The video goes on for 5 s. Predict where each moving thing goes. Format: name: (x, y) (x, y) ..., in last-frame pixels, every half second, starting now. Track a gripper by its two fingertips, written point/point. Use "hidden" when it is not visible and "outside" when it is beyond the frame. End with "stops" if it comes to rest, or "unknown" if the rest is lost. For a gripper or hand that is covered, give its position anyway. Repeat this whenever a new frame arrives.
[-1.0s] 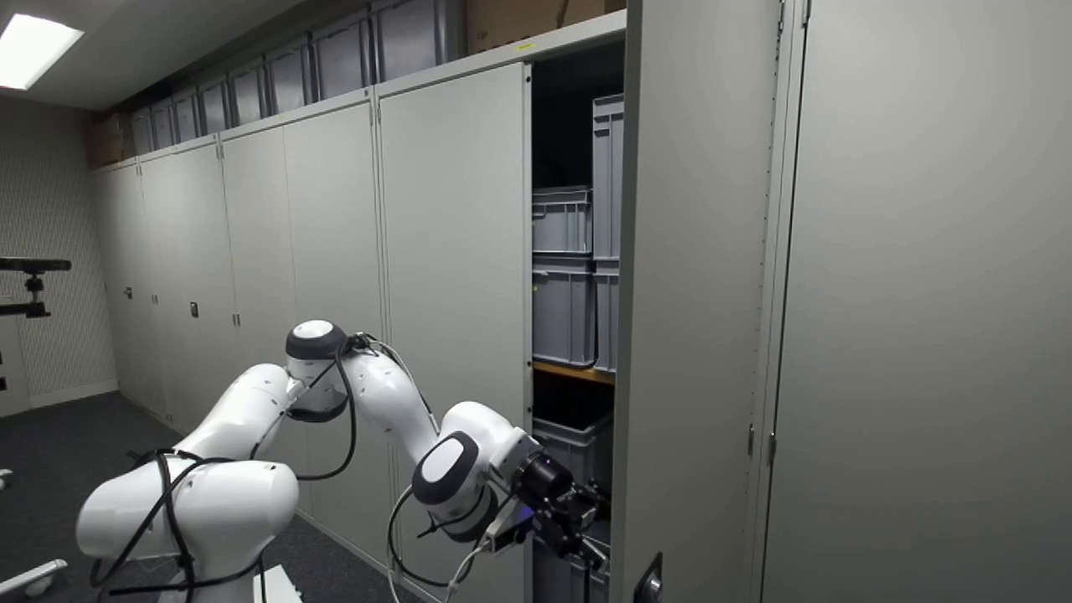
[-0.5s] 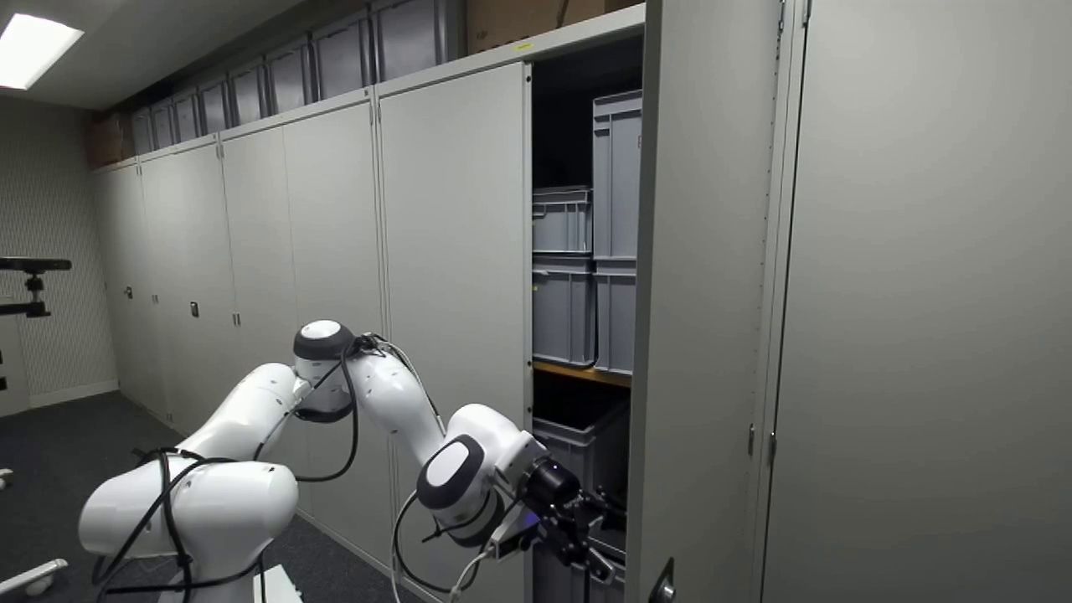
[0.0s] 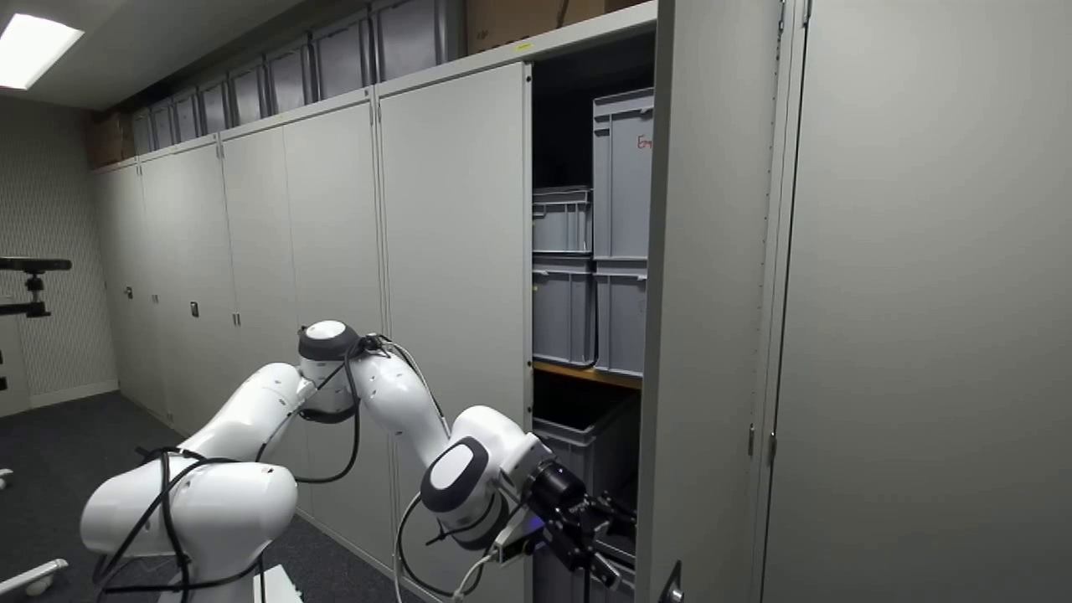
grey cabinet door: (705, 318) (708, 318) (710, 318) (716, 318) stops
gripper: (622, 580)/(656, 551) (634, 592)/(667, 562) (645, 599)/(678, 568) outside/(690, 574) outside/(705, 581) outside/(712, 583) (662, 589)/(692, 559) (630, 523)/(653, 499) (610, 477)/(627, 457) (597, 452)/(608, 433) (588, 440)/(592, 421)

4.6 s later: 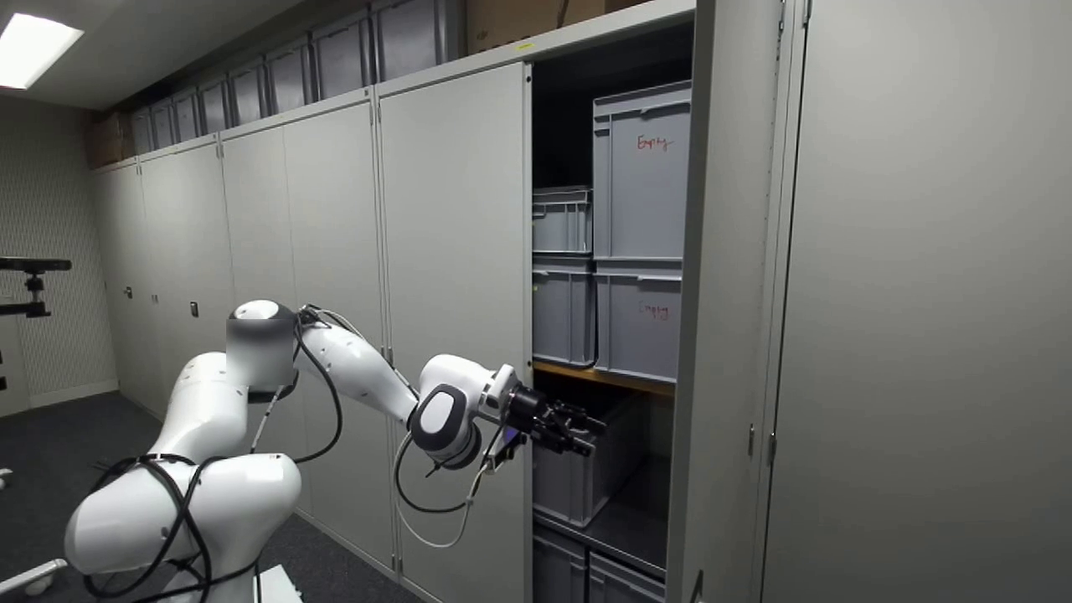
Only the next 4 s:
gripper: (595, 449)/(604, 430) (587, 438)/(589, 418) (570, 423)/(565, 404) (543, 408)/(533, 390) (520, 399)/(507, 384) (499, 391)/(482, 380) (484, 388)/(464, 379) (482, 391)/(460, 383) (481, 394)/(457, 387)

